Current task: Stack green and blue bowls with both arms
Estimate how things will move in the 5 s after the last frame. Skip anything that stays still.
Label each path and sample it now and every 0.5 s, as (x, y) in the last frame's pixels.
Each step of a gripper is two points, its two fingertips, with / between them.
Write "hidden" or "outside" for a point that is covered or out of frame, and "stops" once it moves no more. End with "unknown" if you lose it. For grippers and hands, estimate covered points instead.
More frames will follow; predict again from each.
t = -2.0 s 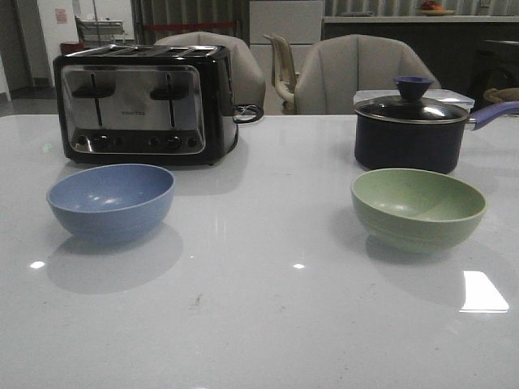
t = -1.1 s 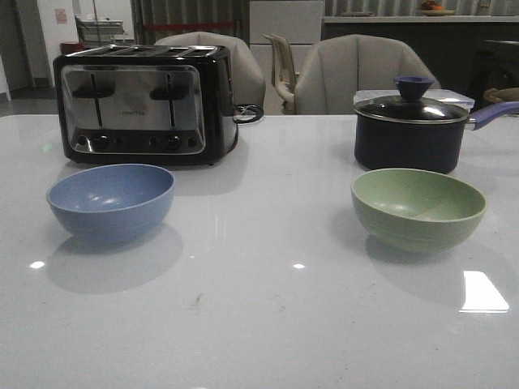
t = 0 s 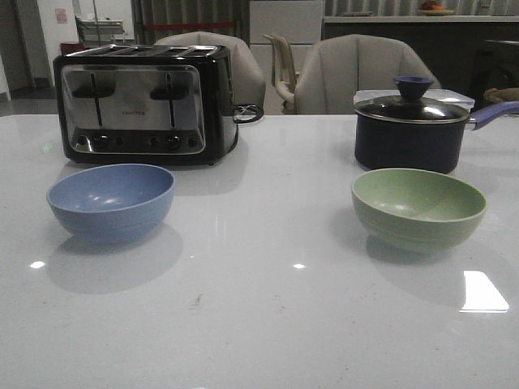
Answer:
green bowl: (419, 211) (419, 211) (419, 211) (419, 211) (419, 211) (419, 211) (419, 211) (419, 211) (419, 211) (414, 208) (419, 166)
robot's right gripper: outside outside outside outside outside outside outside (465, 178)/outside (440, 213)/(488, 217) (451, 218)/(469, 220) (458, 181)/(477, 182)

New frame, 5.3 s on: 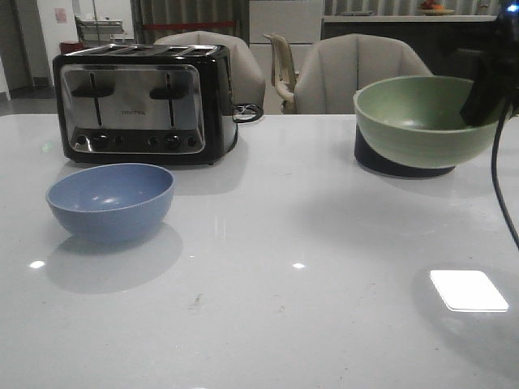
green bowl: (428, 122) (363, 132) (279, 208) (229, 254) (224, 257) (221, 259) stops
robot's right gripper: (473, 125)/(493, 127) (400, 132)/(419, 133) (291, 218)/(308, 216) (273, 258)/(291, 257) (259, 253)/(298, 251) (280, 128)/(321, 127) (455, 14)/(501, 13) outside outside outside outside

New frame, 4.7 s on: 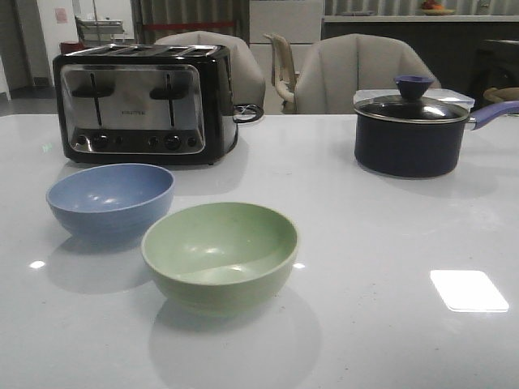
blue bowl: (111, 203) (111, 203) (111, 203) (111, 202) (97, 163) (77, 112) (93, 69) (193, 178) (211, 211) (213, 227) (214, 232)
robot's left gripper: outside outside/(21, 143) (45, 185)/(94, 186) (59, 214)/(92, 215) (66, 201)/(77, 201) (32, 105)/(44, 105) (52, 61)/(64, 59) (143, 136)/(153, 134) (174, 221)/(193, 218) (170, 205)/(207, 200) (125, 71)/(163, 65)

